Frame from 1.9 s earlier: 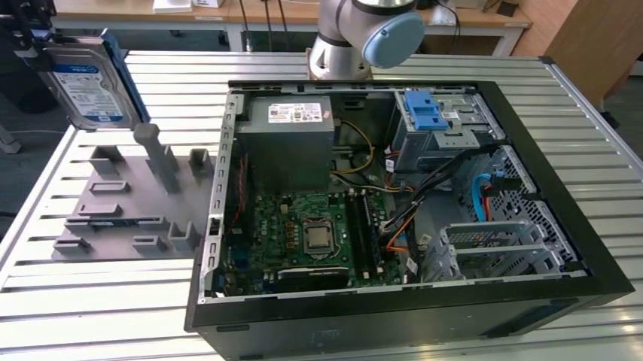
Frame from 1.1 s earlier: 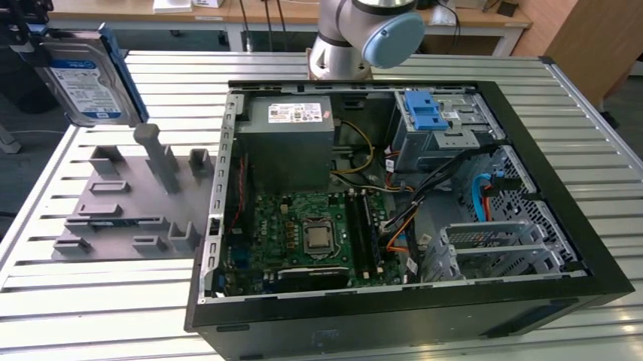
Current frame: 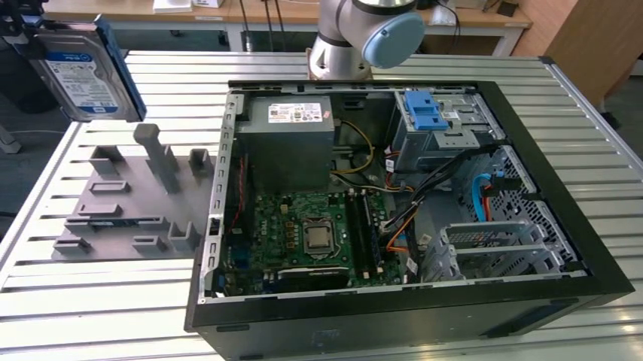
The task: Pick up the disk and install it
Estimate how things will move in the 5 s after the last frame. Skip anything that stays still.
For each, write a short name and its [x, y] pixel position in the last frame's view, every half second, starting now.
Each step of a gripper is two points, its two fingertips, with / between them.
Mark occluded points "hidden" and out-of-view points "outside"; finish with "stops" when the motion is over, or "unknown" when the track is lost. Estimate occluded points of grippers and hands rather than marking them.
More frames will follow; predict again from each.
hard disk in blue caddy: [88, 72] [86, 69] [85, 66] [83, 63] [81, 60] [79, 56] [77, 52] [75, 48] [73, 42] [68, 35] [65, 29]
gripper: [51, 48]/[41, 59] [49, 44]/[39, 56] [47, 41]/[37, 52] [44, 37]/[34, 48] [42, 33]/[31, 44] [40, 29]/[29, 40] [37, 25]/[26, 36] [34, 19]/[23, 31] [30, 13]/[19, 24] [26, 5]/[14, 16] outside/[8, 8]

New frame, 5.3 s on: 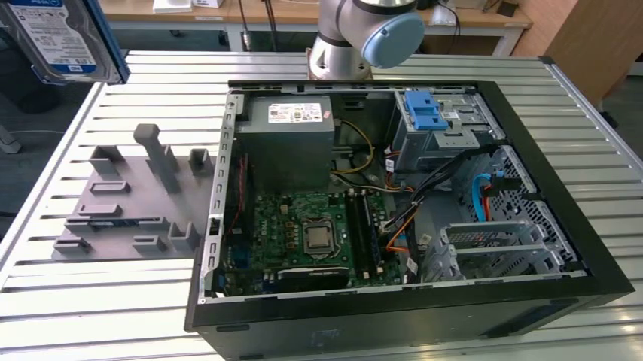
hard disk in blue caddy: [63, 26] [64, 24] [69, 22] [85, 22] [101, 23] [117, 23] [121, 23] [121, 23] [118, 28] [117, 36] [132, 39]
gripper: outside/[5, 3] outside/[3, 0] outside outside outside/[50, 0] outside/[70, 1] outside/[75, 1] outside/[75, 1] outside/[71, 6] [74, 4]/[64, 15] [90, 6]/[80, 18]

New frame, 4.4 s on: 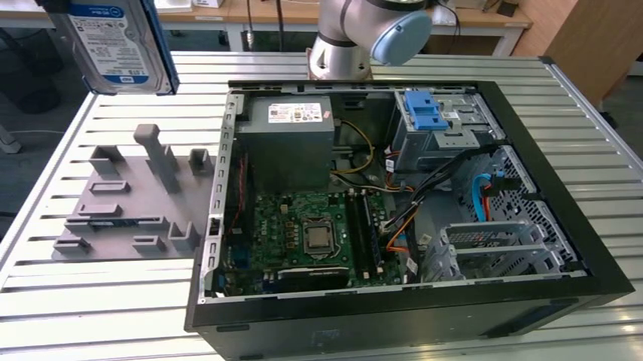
hard disk in blue caddy: [114, 35] [129, 38] [146, 40] [164, 41] [183, 41] [196, 44] [201, 49] [199, 55] [201, 63] [212, 67] [229, 69]
gripper: [75, 2]/[65, 14] [86, 6]/[76, 18] [107, 6]/[98, 18] [129, 8]/[121, 20] [150, 9]/[144, 21] [169, 10]/[163, 22] [170, 16]/[164, 29] [167, 23]/[161, 36] [165, 30]/[159, 44] [176, 35]/[169, 49] [198, 36]/[193, 50]

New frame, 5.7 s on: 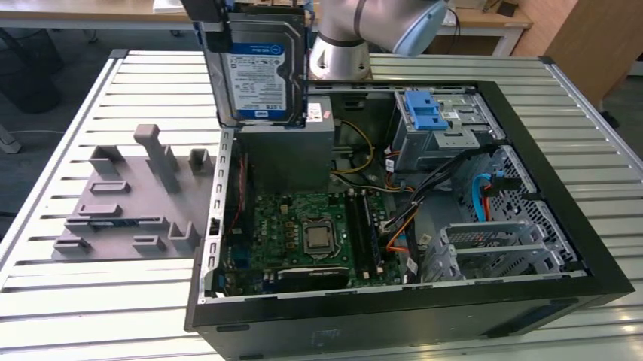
hard disk in blue caddy: [258, 70] [269, 75] [280, 79] [290, 83] [301, 88] [314, 92] [327, 97] [342, 100] [358, 101] [369, 104] [374, 106]
gripper: [229, 37]/[225, 51] [250, 39]/[248, 53] [272, 41]/[270, 55] [275, 48]/[274, 62] [276, 55]/[275, 70] [279, 61]/[278, 77] [292, 66]/[292, 82] [310, 67]/[311, 83] [327, 68]/[328, 84] [339, 71]/[341, 87] [344, 76]/[346, 92]

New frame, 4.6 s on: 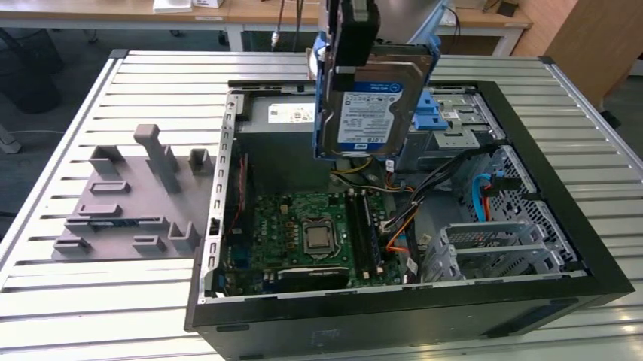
hard disk in blue caddy: [372, 104] [374, 106] [376, 107] [376, 107] [377, 105] [378, 103] [382, 104] [383, 114] [387, 123] [392, 132] [404, 136]
gripper: [340, 72]/[342, 88] [344, 76]/[346, 92] [344, 76]/[346, 92] [344, 76]/[346, 92] [344, 75]/[346, 91] [345, 70]/[347, 86] [347, 73]/[350, 89] [349, 80]/[352, 97] [351, 90]/[354, 108] [355, 98]/[358, 117] [374, 99]/[378, 118]

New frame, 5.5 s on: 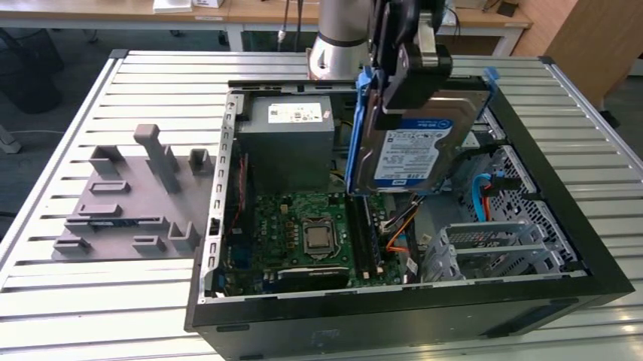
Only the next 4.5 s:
hard disk in blue caddy: [417, 139] [423, 148] [430, 157] [436, 165] [448, 170] [459, 174] [471, 178] [486, 179] [498, 179] [507, 179]
gripper: [381, 105]/[386, 124] [385, 117]/[390, 137] [389, 125]/[394, 147] [397, 131]/[403, 154] [414, 133]/[421, 155] [424, 139]/[432, 161] [433, 144]/[441, 167] [448, 146]/[457, 169] [462, 146]/[472, 169] [471, 146]/[482, 169]

